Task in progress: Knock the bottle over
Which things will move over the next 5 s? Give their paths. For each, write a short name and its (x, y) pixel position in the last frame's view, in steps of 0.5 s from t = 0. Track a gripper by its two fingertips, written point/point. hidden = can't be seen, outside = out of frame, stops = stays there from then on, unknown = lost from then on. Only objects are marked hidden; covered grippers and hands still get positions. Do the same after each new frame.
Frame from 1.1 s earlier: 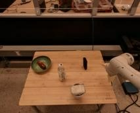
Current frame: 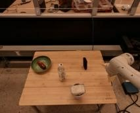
clear plastic bottle: (62, 73) (62, 73) (62, 73) (62, 73) (62, 73) (62, 73) (62, 73) (62, 73) (62, 73) (62, 73) (60, 70)
robot's right gripper: (108, 81)/(102, 67) (108, 81)/(102, 67) (107, 78)/(103, 69) (95, 68)/(94, 66) (83, 65)/(82, 64) (75, 68)/(75, 67) (74, 73)/(74, 72) (72, 78)/(71, 77) (68, 83)/(67, 82) (65, 83)/(65, 83) (56, 78)/(56, 78)

